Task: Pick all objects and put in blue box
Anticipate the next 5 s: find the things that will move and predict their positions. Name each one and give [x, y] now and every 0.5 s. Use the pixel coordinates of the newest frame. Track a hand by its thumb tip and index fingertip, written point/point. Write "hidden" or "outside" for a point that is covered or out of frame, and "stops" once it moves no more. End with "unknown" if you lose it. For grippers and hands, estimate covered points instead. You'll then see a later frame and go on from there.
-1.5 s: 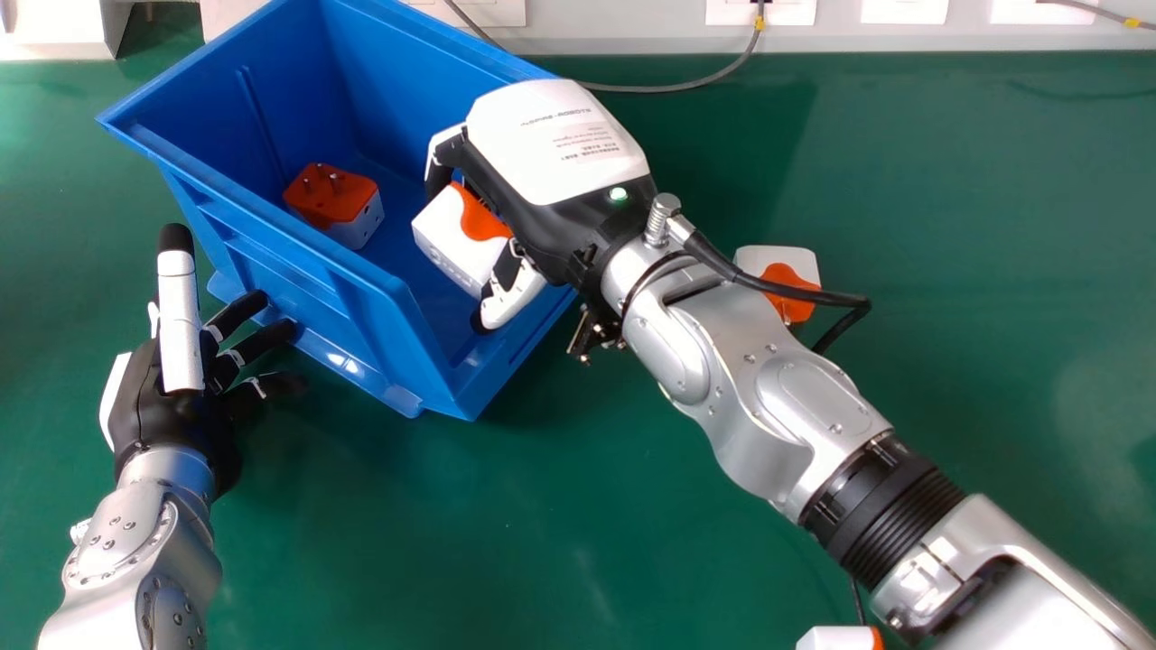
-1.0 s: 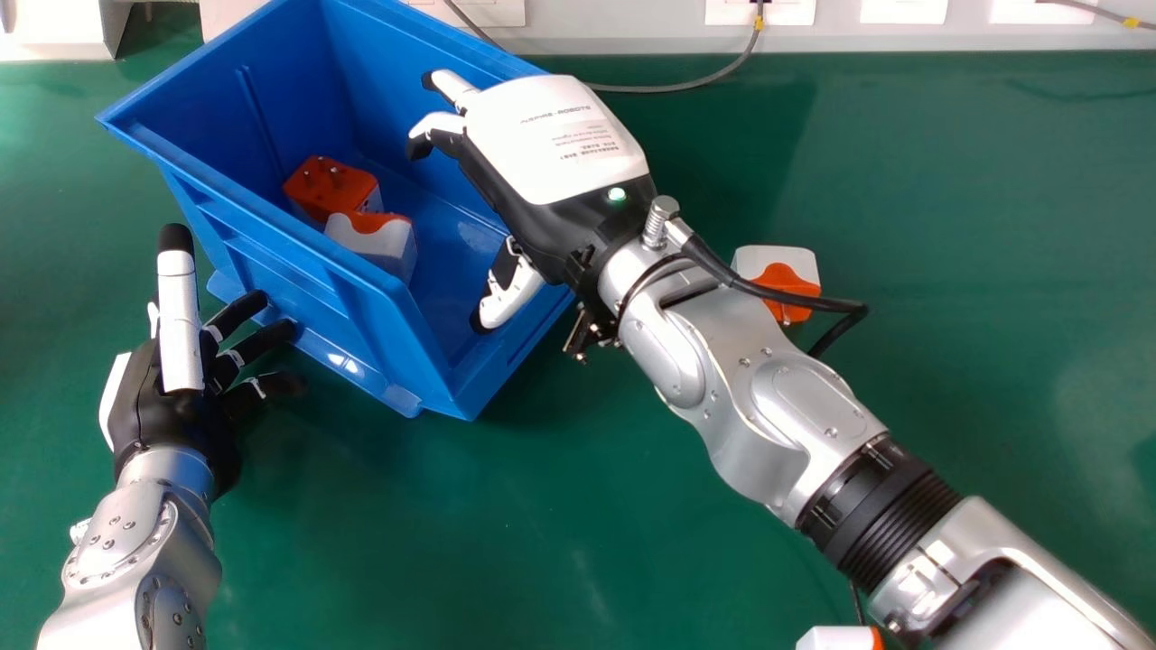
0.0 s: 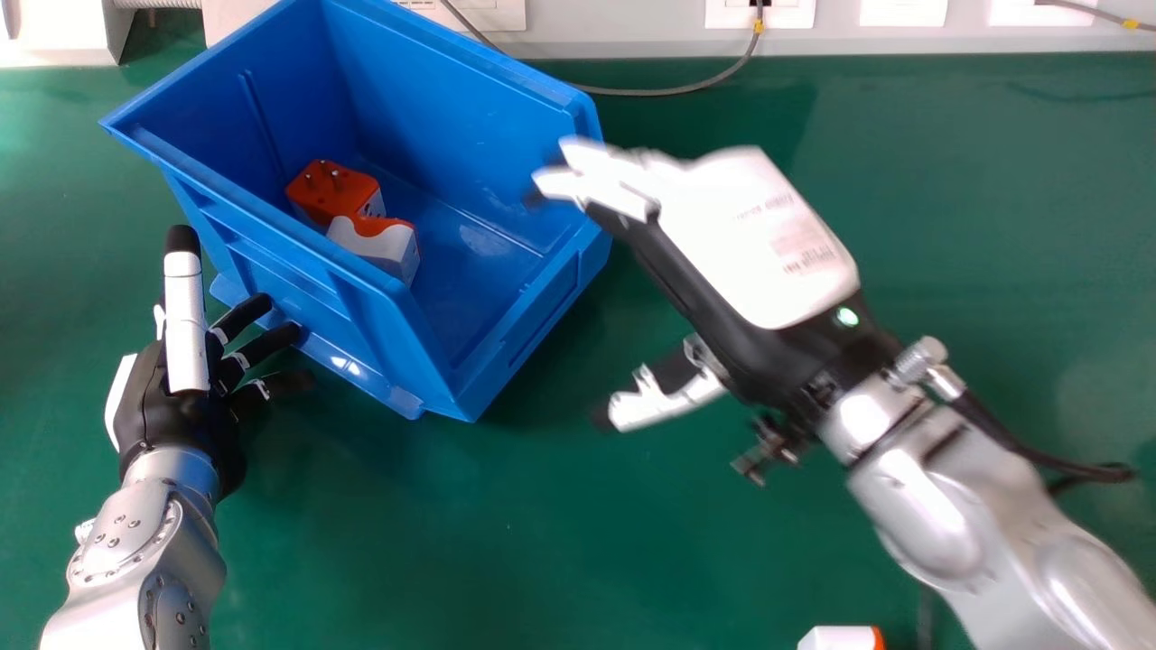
right robot hand: [600, 417]/[531, 191] [695, 495]/[612, 299] [790, 572]/[692, 407] [885, 648]/[773, 515] [794, 648]/[746, 568] [787, 648]/[744, 566] [791, 648]/[762, 587] [759, 648]/[744, 545] [723, 569]/[704, 463] [746, 589]/[722, 480] [853, 648]/[778, 563]

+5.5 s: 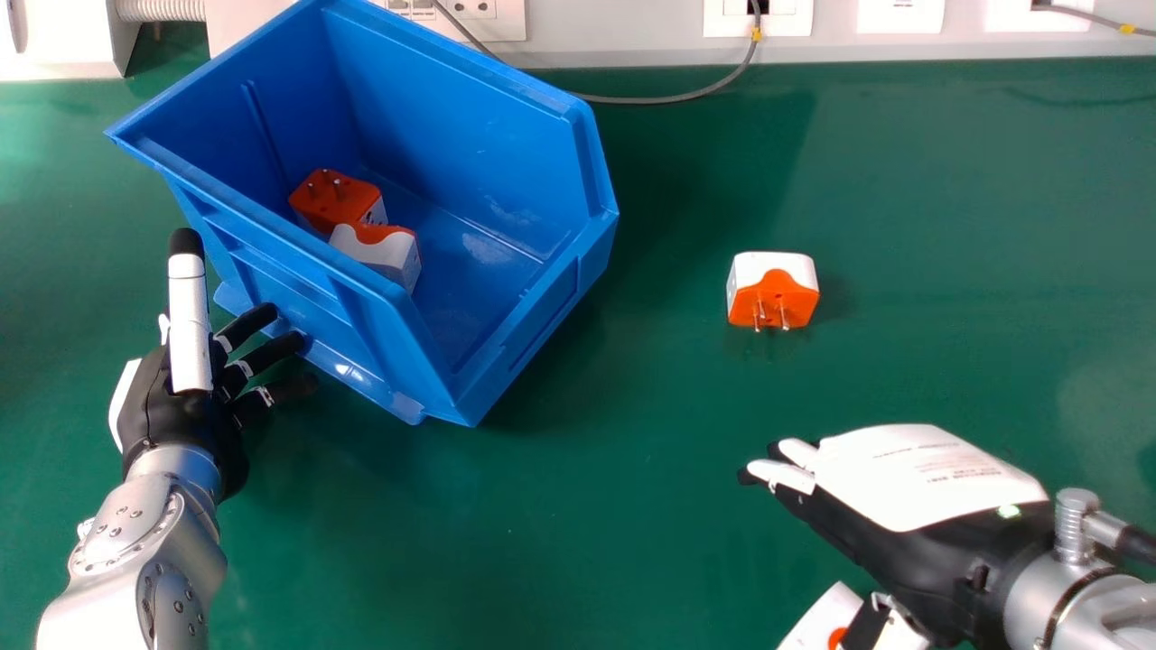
white and orange plug adapter: [833, 634] [833, 634] [833, 634] [833, 634] [812, 629] [807, 627] [807, 621] [809, 610] [807, 603] [821, 609] [857, 629]
right robot hand: [849, 648]/[744, 477] [813, 648]/[726, 531] [820, 648]/[747, 537] [822, 648]/[751, 515] [803, 648]/[733, 496] [795, 648]/[742, 542] [777, 648]/[748, 554] [763, 640]/[744, 542] [754, 615]/[738, 519] [769, 608]/[746, 512] [824, 638]/[778, 537]

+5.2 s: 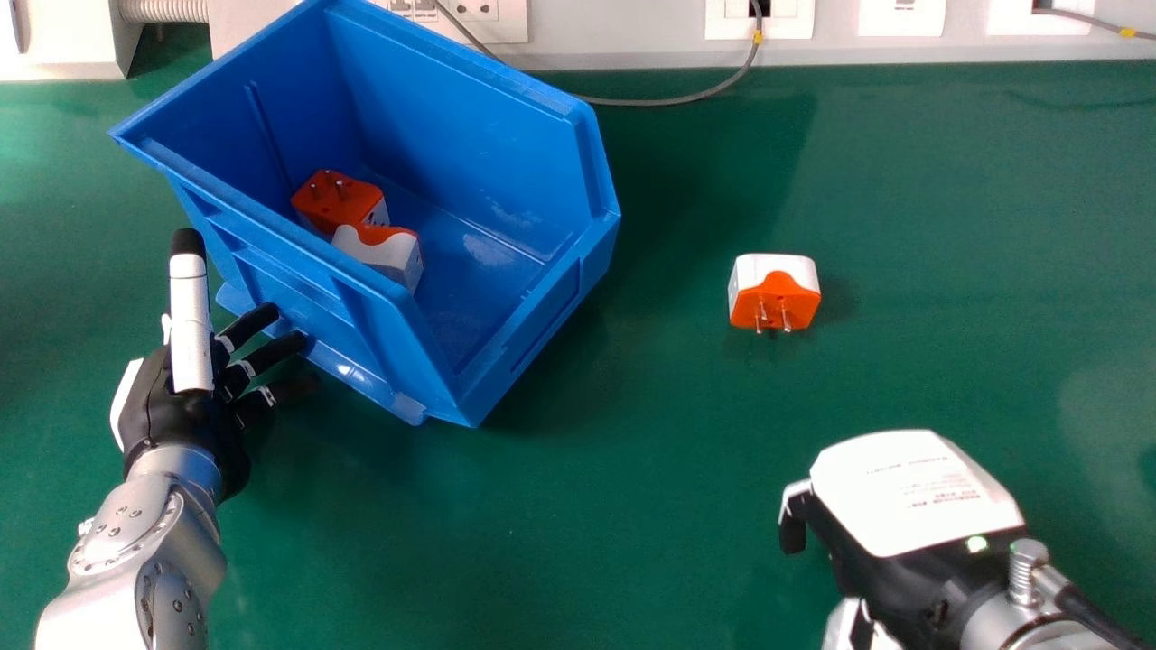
white and orange plug adapter: [871, 637] [874, 639] [874, 639] [874, 639] [874, 639] [874, 639] [874, 639] [873, 636] [868, 621] stops
right robot hand: [845, 648]/[791, 547] [845, 648]/[766, 501] [845, 648]/[766, 484] [849, 648]/[777, 487] [854, 648]/[788, 490] [858, 648]/[798, 499] [858, 648]/[803, 530] [858, 648]/[809, 556] [860, 648]/[816, 563] [862, 648]/[822, 573] [862, 648]/[823, 592]

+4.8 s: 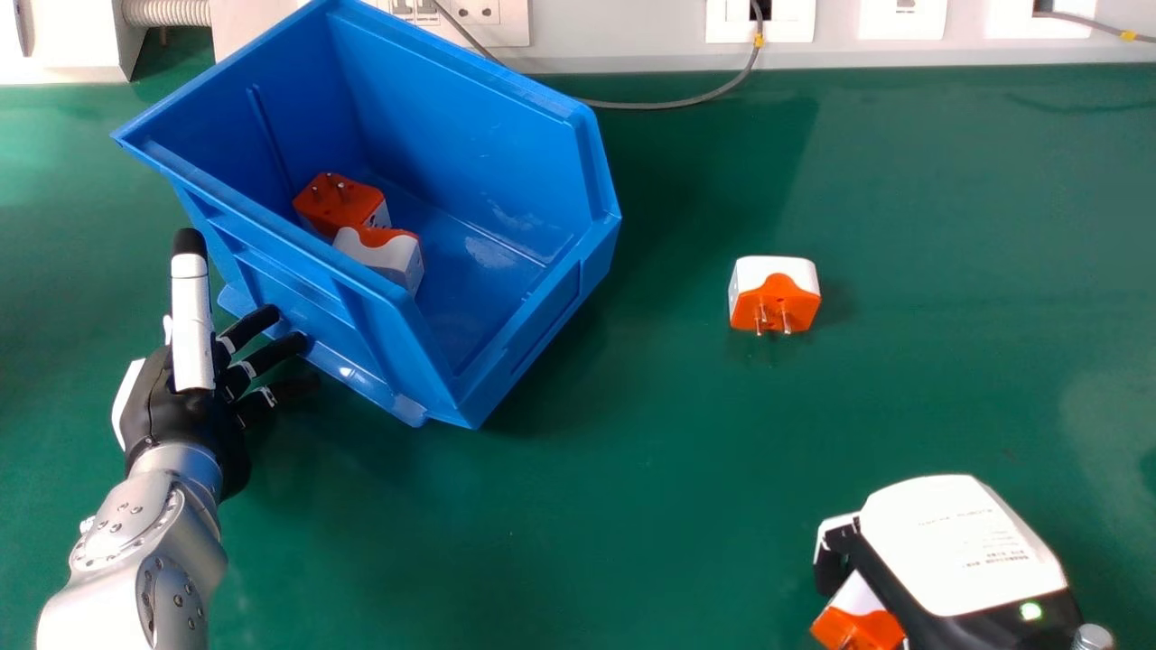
white and orange plug adapter: [867, 614] [860, 620] [860, 576] [853, 511] [816, 435] [827, 284] [829, 173] [730, 97] [531, 31] [420, 71] [404, 141]
right robot hand: [863, 648]/[825, 583] [859, 648]/[819, 590] [856, 648]/[815, 531] [838, 592]/[802, 462] [786, 516]/[766, 381] [781, 362]/[782, 219] [766, 255]/[793, 99] [668, 184]/[690, 22] [489, 112]/[497, 0] [408, 154]/[375, 32] [401, 217]/[343, 51]

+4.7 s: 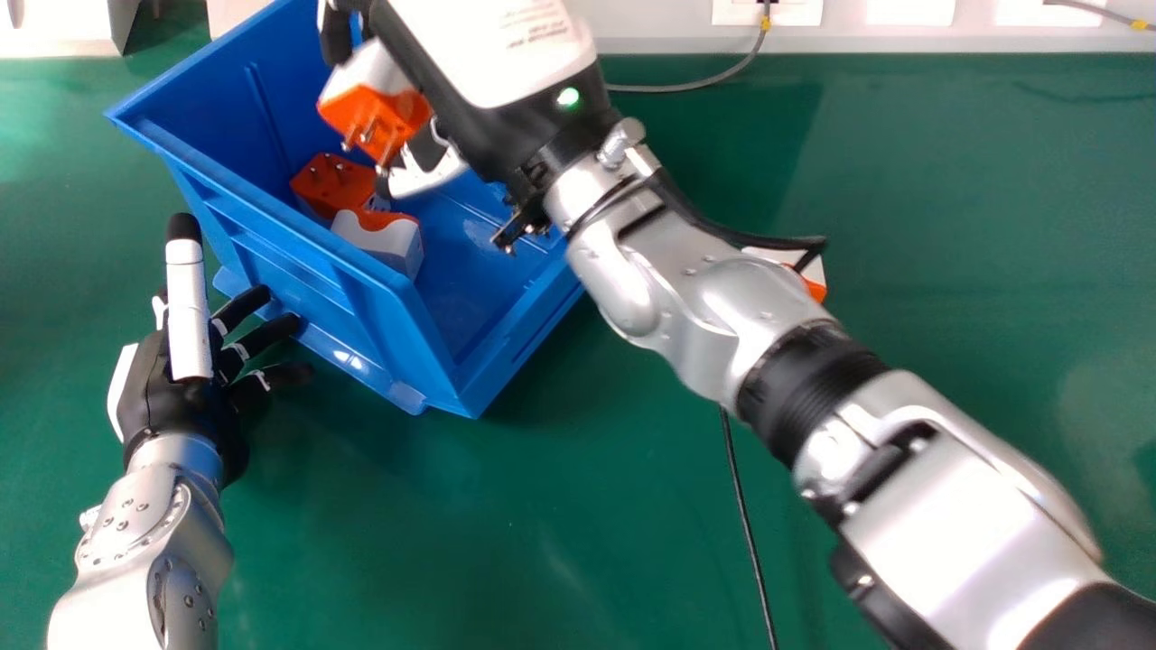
white and orange plug adapter: [378, 251] [357, 250] [345, 249] stops
white and orange plug adapter: [379, 105] [420, 166] [444, 202] stops
white and orange plug adapter: [782, 283] [782, 283] [782, 283] hidden hidden [772, 285] [769, 285] [769, 285] [770, 286] [772, 302] [773, 361]
right robot hand: [385, 184]/[336, 54] [412, 238]/[347, 48] [431, 272]/[362, 35] [439, 275]/[381, 10] [555, 307]/[535, 15] [691, 325]/[721, 29] [724, 325]/[773, 60] [724, 369]/[754, 143] [729, 400]/[746, 205] [742, 407]/[753, 233] [761, 394]/[750, 257]

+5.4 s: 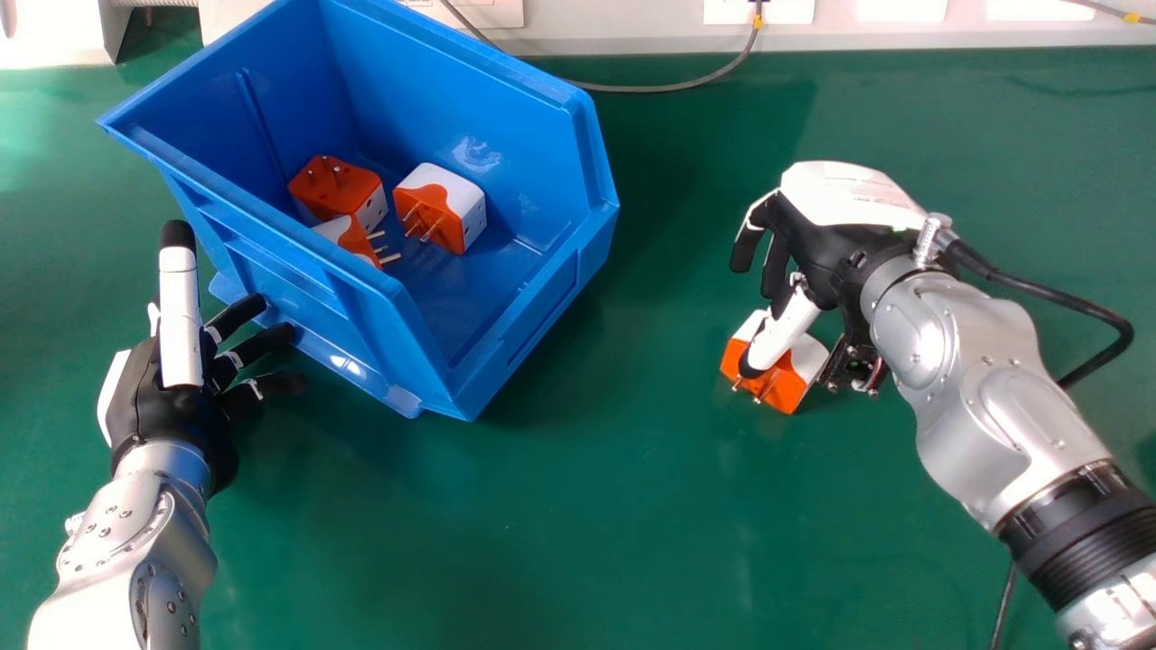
white and orange plug adapter: [775, 361] [775, 361] [775, 361] [782, 363] [782, 363] [768, 366] [765, 365] [766, 363] [761, 368] [756, 374] [751, 379]
right robot hand: [748, 368]/[739, 265] [744, 334]/[742, 249] [759, 339]/[755, 262] [759, 399]/[771, 242] [745, 436]/[770, 257] [735, 453]/[746, 279] [751, 437]/[738, 278] [773, 413]/[735, 274] [762, 419]/[730, 295] [750, 424]/[724, 315] [739, 430]/[719, 336]

